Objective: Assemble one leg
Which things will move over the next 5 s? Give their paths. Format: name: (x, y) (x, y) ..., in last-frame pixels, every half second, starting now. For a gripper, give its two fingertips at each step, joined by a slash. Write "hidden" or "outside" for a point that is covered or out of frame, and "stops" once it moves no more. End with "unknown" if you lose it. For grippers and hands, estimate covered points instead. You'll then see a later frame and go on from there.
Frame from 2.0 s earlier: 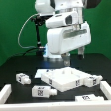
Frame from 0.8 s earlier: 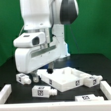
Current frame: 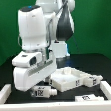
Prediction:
white table leg: (44, 92) (45, 91) (29, 91) (26, 91) stops
gripper: (35, 95)/(45, 87) (38, 93)/(42, 89) (20, 92)/(24, 89) (21, 92)/(27, 88) (42, 84)/(54, 77) (47, 83)/(58, 77) (72, 89)/(80, 82) (77, 92)/(84, 85) (80, 97)/(87, 90) (87, 97)/(94, 89) (94, 96)/(101, 88)

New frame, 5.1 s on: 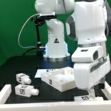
white table leg: (88, 100) (88, 99) (88, 99) (88, 99) (88, 98) (88, 97) (87, 95) (82, 88) (78, 80) (66, 72) (54, 68)
gripper: (94, 96)/(101, 89) (94, 94)/(101, 88) (94, 94)/(101, 88) (90, 92)/(98, 85) (87, 97)/(95, 90) (90, 99)/(98, 92) (84, 102)/(92, 94) (81, 102)/(88, 95) (74, 86)/(78, 84) (63, 76)/(67, 75) (44, 68)/(50, 67)

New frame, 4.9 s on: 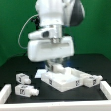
white table leg: (57, 68) (42, 65) (33, 64) (32, 67) (33, 72) stops
gripper: (51, 70)/(56, 69) (37, 68)/(43, 67) (27, 66)/(32, 65) (28, 68)/(33, 67) (29, 74)/(35, 73) (27, 75)/(36, 73) (37, 65)/(50, 63) (62, 64)/(78, 63) (60, 67)/(76, 66) (76, 64)/(93, 65) (85, 66)/(101, 67)

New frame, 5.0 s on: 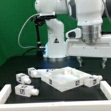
white table leg: (93, 81) (93, 81) (93, 81) (93, 81) (94, 81) (96, 81) (98, 81) (99, 81) (99, 81) (99, 81) (101, 78)
gripper: (85, 66)/(101, 67) (85, 72)/(102, 73) (88, 75)/(104, 76) (87, 79)/(103, 80) (86, 79)/(103, 81) (92, 79)/(109, 80) (93, 77)/(110, 78) (90, 78)/(107, 79) (91, 80)/(107, 80) (94, 81)/(105, 81) (96, 79)/(103, 80)

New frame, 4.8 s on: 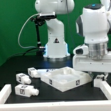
white table leg: (99, 81) (103, 74) (104, 72) (104, 75) stops
gripper: (96, 81)/(103, 81) (101, 70)/(108, 70) (102, 70)/(109, 70) (101, 75)/(107, 75) (94, 72)/(108, 71) (74, 64)/(91, 62) (73, 65)/(90, 63) (46, 76)/(62, 72) (46, 78)/(61, 75) (41, 85)/(56, 81) (46, 83)/(51, 82)

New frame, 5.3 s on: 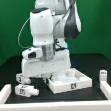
white square tabletop: (67, 81) (71, 84) (79, 85) (80, 85) (81, 90) (84, 93) stops
gripper: (48, 83)/(49, 83) (47, 84)/(48, 84) (59, 84)/(60, 83) (59, 84)/(60, 83) (58, 86)/(60, 86) (60, 95)/(61, 94) (60, 95)/(61, 95) (62, 82)/(80, 80) (74, 74)/(92, 73) (86, 64)/(104, 63) (84, 62)/(102, 61)

